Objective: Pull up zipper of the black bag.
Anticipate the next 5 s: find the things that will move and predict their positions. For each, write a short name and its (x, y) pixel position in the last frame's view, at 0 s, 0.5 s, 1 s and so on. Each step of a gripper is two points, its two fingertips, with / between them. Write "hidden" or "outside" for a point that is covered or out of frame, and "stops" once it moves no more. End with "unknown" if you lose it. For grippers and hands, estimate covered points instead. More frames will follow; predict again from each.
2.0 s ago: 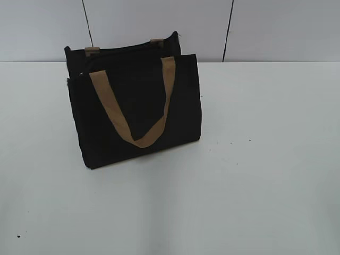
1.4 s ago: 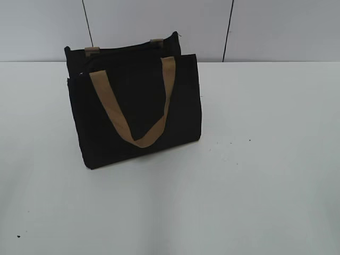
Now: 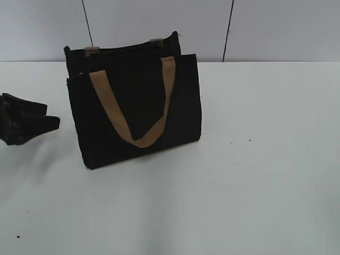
robot's left gripper: (41, 108)/(53, 121) (72, 109)/(79, 125) (85, 115)/(91, 130) (88, 113)/(90, 118) (75, 101)/(76, 101) (64, 83)/(64, 83) (64, 86)/(65, 87) stops
robot's right gripper: outside outside outside outside outside outside (276, 7)/outside (129, 11)/outside (51, 54)/(49, 34) (49, 68)/(47, 49) (50, 73)/(47, 55)

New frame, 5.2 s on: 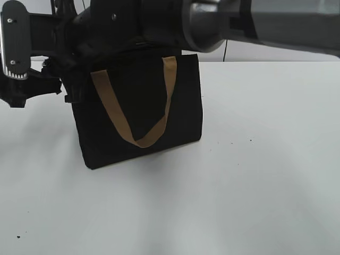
robot's left gripper: (60, 84)/(60, 85) (57, 82)/(58, 82) (57, 82)/(58, 82) (57, 81)/(58, 81) (52, 76)/(53, 76) (17, 66)/(18, 67) (12, 69)/(13, 70) (13, 68)/(14, 69) (14, 68)/(14, 68) (14, 68)/(15, 68) (8, 61)/(22, 69)
robot's right gripper: (49, 72)/(47, 56) (47, 59)/(47, 59) (70, 29)/(70, 29) (121, 32)/(121, 32) (141, 30)/(141, 30) (132, 22)/(132, 22) (155, 19)/(155, 19) (180, 24)/(180, 24) (184, 25)/(184, 25) (173, 23)/(191, 21) outside

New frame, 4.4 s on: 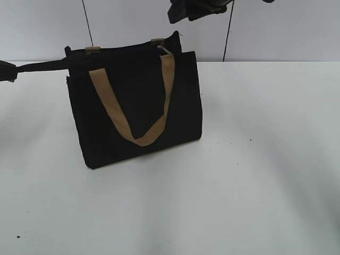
robot's left gripper: (14, 68)/(15, 68) (11, 63)/(23, 71) outside outside outside stops
robot's right gripper: (176, 24)/(191, 22) outside (229, 18)/(252, 5) outside outside outside outside outside stops

